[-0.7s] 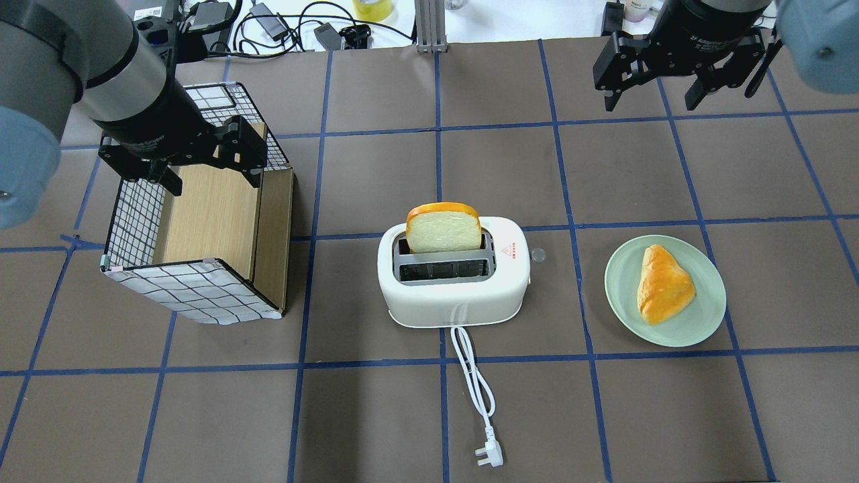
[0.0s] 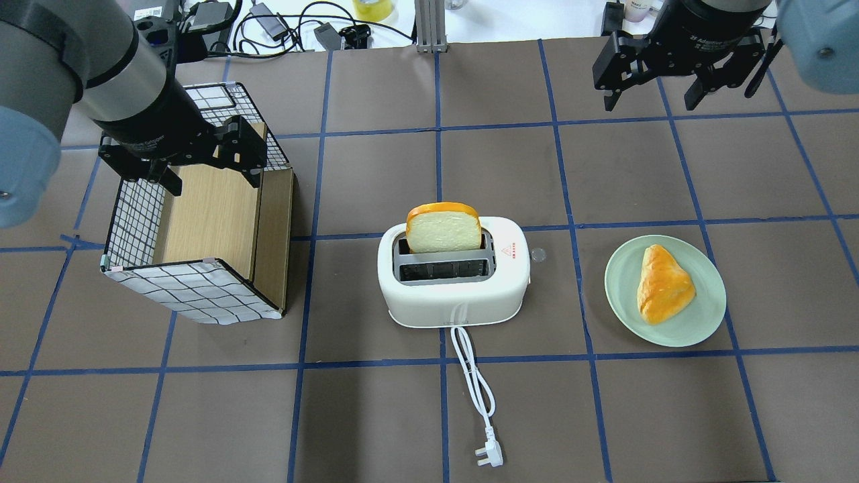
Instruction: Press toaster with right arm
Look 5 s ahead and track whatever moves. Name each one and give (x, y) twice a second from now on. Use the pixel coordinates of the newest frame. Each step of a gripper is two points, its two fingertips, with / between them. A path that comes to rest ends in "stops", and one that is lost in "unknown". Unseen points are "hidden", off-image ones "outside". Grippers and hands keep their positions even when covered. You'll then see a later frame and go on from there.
bread slice: (444, 232) (444, 232) (444, 232) (444, 232) (444, 232) (444, 232) (446, 238) (448, 245) (447, 251) (445, 247) (444, 237)
right gripper: (609, 109)/(690, 107) (588, 133)/(642, 134) (567, 156)/(595, 162) (546, 181)/(551, 190) (539, 228)/(543, 236) (537, 253)/(541, 261) (536, 259)/(540, 267) (535, 264)/(539, 272) (534, 270)/(538, 278) (540, 267)/(544, 275) (571, 236)/(576, 243)

